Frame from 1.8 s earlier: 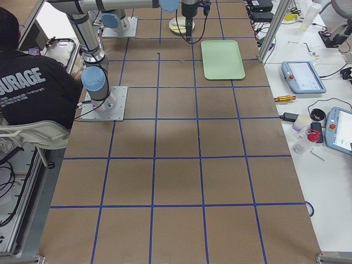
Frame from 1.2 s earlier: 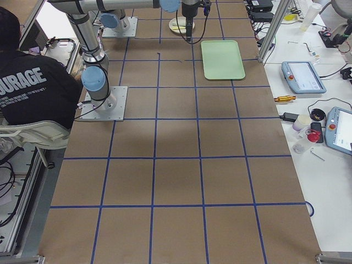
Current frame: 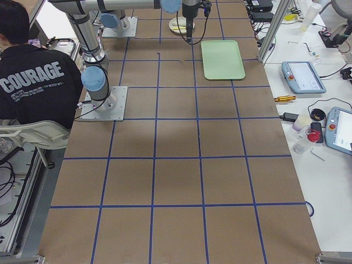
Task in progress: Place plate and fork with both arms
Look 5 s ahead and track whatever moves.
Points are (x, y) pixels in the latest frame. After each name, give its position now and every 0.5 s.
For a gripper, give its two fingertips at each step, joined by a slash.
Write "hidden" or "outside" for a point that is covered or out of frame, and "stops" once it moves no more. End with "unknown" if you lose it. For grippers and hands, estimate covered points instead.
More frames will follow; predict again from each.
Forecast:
round cream plate: (181, 25) (181, 25) (181, 25) (181, 25) (181, 25) (181, 25) (181, 25) (181, 25) (181, 25) (184, 25) (189, 24)
yellow plastic fork: (181, 28) (181, 28) (181, 28) (181, 28) (181, 28) (181, 28) (181, 28) (181, 28) (181, 28) (183, 27) (188, 26)
pale green spoon: (180, 24) (180, 24) (180, 24) (180, 24) (180, 24) (180, 24) (180, 24) (180, 24) (180, 24) (182, 24) (187, 23)
robot's left gripper: outside/(184, 1) outside/(184, 1) outside/(184, 1) outside/(184, 1) outside/(184, 1) outside/(184, 1) outside/(184, 1) outside/(185, 3) (183, 5)/(184, 10) (179, 14)/(180, 18) (180, 19)/(180, 21)

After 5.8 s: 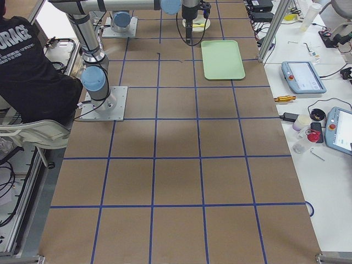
round cream plate: (196, 23) (208, 38) (219, 53) (222, 56) stops
yellow plastic fork: (196, 25) (207, 41) (219, 56) (221, 59) stops
pale green spoon: (194, 22) (205, 37) (217, 52) (219, 55) stops
robot's left gripper: (194, 18)/(194, 18) (213, 33)/(213, 33) (219, 47)/(219, 47) (219, 41)/(221, 44) (206, 12)/(208, 19) outside/(193, 1) outside stops
robot's right gripper: (188, 33)/(188, 43) (188, 33)/(188, 43) (189, 33)/(188, 43) (189, 33)/(188, 43) (189, 33)/(188, 43) (189, 33)/(189, 43) (201, 36)/(202, 46) (220, 45)/(221, 54) (221, 54)/(221, 60) (219, 56)/(219, 62) (218, 57)/(218, 62)

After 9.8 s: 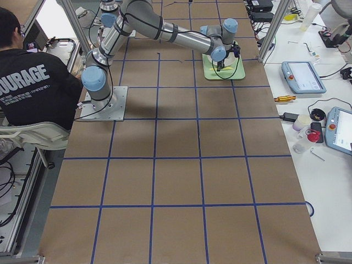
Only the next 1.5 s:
robot's right gripper: (218, 69)/(218, 71) (218, 70)/(219, 72) (210, 54)/(211, 63) (191, 39)/(191, 50)

